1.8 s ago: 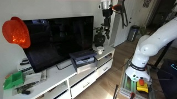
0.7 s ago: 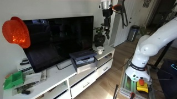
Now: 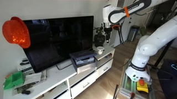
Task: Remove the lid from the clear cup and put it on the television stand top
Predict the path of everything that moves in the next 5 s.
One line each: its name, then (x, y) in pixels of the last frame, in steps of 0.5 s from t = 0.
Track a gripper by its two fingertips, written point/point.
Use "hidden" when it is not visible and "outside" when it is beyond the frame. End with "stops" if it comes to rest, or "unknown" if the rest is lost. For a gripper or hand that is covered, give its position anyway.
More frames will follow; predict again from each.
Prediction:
gripper: (109, 39)/(108, 42) (110, 41)/(109, 44) (109, 41)/(106, 45) (105, 45)/(102, 48) (104, 47)/(101, 50) (103, 48)/(100, 52) (101, 48)/(99, 52) (100, 49)/(99, 51) (99, 49)/(99, 49) (98, 48)/(98, 48) (98, 47)/(98, 48)

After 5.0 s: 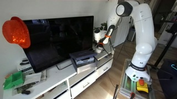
gripper: (98, 47)/(98, 48) (98, 46)/(97, 48) (97, 46)/(97, 46) (98, 46)/(97, 46) (101, 45)/(101, 45) (108, 44)/(108, 44) (108, 45)/(108, 45) (109, 48)/(109, 49) (107, 49)/(107, 49) (106, 48)/(105, 49) (108, 45)/(105, 47)

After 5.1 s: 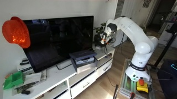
white lid: (98, 48) (98, 48) (98, 48) (98, 48) (98, 48) (98, 48) (99, 49) (100, 49) (100, 48) (101, 47) (101, 47)
gripper: (109, 44)/(105, 47) (108, 43)/(105, 46) (105, 44)/(103, 46) (103, 45)/(101, 47) (102, 46)/(99, 47) (100, 46)/(98, 47) (99, 47)/(98, 48) (98, 47)/(98, 47) (97, 46)/(97, 46) (99, 44)/(99, 45) (100, 43)/(100, 44)

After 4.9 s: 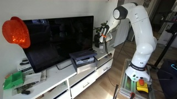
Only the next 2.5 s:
gripper: (100, 44)/(100, 44) (99, 44)/(98, 44) (98, 46)/(98, 47) (98, 46)/(98, 46) (99, 45)/(97, 47) (101, 42)/(98, 46)

